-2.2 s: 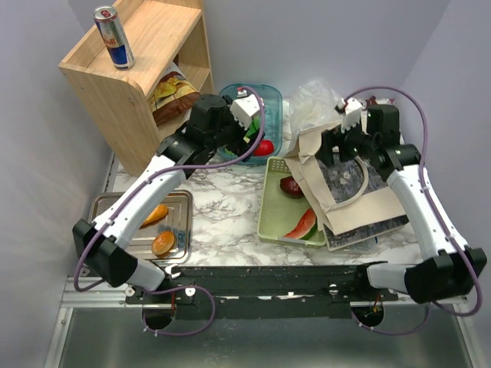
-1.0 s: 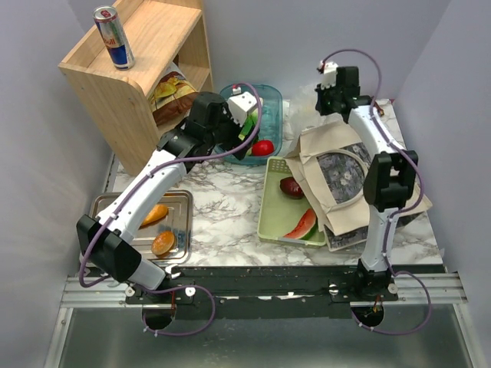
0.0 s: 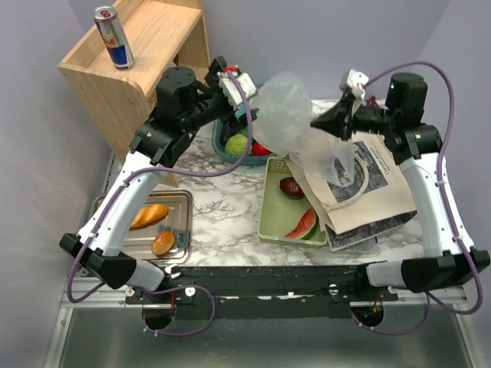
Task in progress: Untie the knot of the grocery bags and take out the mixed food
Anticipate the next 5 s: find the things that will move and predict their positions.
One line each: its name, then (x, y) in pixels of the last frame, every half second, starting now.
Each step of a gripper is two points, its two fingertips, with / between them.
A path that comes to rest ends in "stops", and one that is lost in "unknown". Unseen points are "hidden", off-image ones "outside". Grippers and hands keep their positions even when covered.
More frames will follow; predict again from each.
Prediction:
lemon-print translucent plastic bag: (299, 129) (282, 149) (262, 164) (268, 173) (280, 176) (290, 171) (267, 158) (243, 148) (236, 145) (235, 136) (226, 90)
beige canvas tote bag: (354, 182) (354, 182) (354, 182) (354, 182) (354, 182) (354, 182) (354, 182) (354, 182) (354, 181) (354, 173) (335, 156)
light green plastic basket: (294, 202) (294, 202) (294, 202) (294, 202) (294, 202) (294, 202) (294, 202) (294, 202) (293, 202) (292, 202) (280, 212)
watermelon slice: (303, 226) (303, 226) (303, 226) (303, 226) (303, 226) (303, 226) (303, 226) (303, 226) (303, 226) (302, 226) (291, 236)
robot's left gripper: (240, 75)/(259, 109) (289, 164)/(289, 165) (310, 150)/(310, 151) (310, 127)/(311, 148) (248, 128)/(258, 163) (289, 133)/(301, 164) (279, 149)/(280, 150) (237, 133)/(238, 134) (232, 133)/(233, 134) (232, 129)/(233, 129) (221, 79)/(222, 80)
robot's right gripper: (312, 122)/(312, 122) (317, 174)/(324, 149) (291, 172)/(296, 135) (284, 148)/(284, 147) (289, 147)/(289, 147) (274, 149)/(275, 148) (277, 141)/(283, 130) (295, 153)/(320, 137) (305, 199)/(324, 177) (325, 186)/(326, 184) (339, 118)/(340, 117)

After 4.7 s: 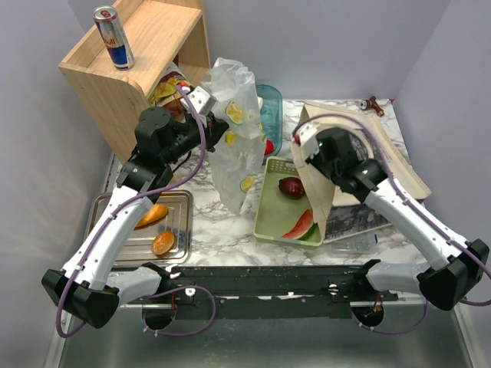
lemon-print translucent plastic bag: (234, 133) (224, 71) (238, 71) (247, 83) (308, 126) (331, 122) (328, 132) (326, 142) (353, 139) hidden hidden
beige canvas tote bag: (354, 170) (324, 149) (307, 144) (322, 129) (293, 123) (306, 126) (311, 127) (316, 134) (353, 127) (392, 125) (407, 125)
light green plastic basket: (292, 202) (273, 219) (259, 238) stops
dark red apple: (292, 187) (284, 195) (271, 214) (253, 214) (252, 211) stops
watermelon slice: (302, 226) (284, 244) (269, 265) stops
robot's left gripper: (230, 120)/(231, 120) (210, 45)/(211, 46) (247, 50)/(248, 51) (259, 61)/(260, 62) (305, 119)/(306, 120) (312, 93)/(313, 94) (287, 118)/(297, 146) (306, 97)/(318, 137) (303, 106)/(314, 146) (285, 105)/(300, 141) (251, 158)/(262, 185)
robot's right gripper: (328, 159)/(329, 158) (341, 102)/(342, 102) (327, 87)/(328, 87) (330, 75)/(331, 74) (322, 62)/(323, 62) (315, 71)/(316, 70) (330, 67)/(331, 67) (342, 63)/(343, 63) (395, 67)/(396, 67) (443, 118)/(445, 119) (431, 105)/(463, 109)

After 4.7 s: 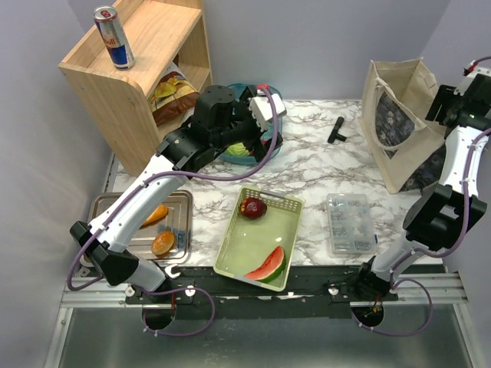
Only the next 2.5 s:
beige canvas tote bag: (407, 125) (408, 125) (409, 125) (411, 125) (415, 124) (417, 123)
light green plastic basket: (259, 238) (259, 238) (263, 231) (270, 221) stops
dark red apple: (253, 208) (253, 208) (258, 203) (266, 197) stops
watermelon slice: (269, 265) (269, 265) (273, 258) (278, 248) stops
robot's left gripper: (267, 113)/(283, 144) (257, 170)/(263, 196) (286, 161)/(291, 185) (284, 124)/(297, 150) (224, 137)/(244, 159) (185, 175)/(208, 191)
robot's right gripper: (433, 113)/(457, 119) (429, 96)/(464, 98) (414, 98)/(448, 96) (388, 115)/(417, 110) (337, 148)/(357, 137) (327, 182)/(346, 171)

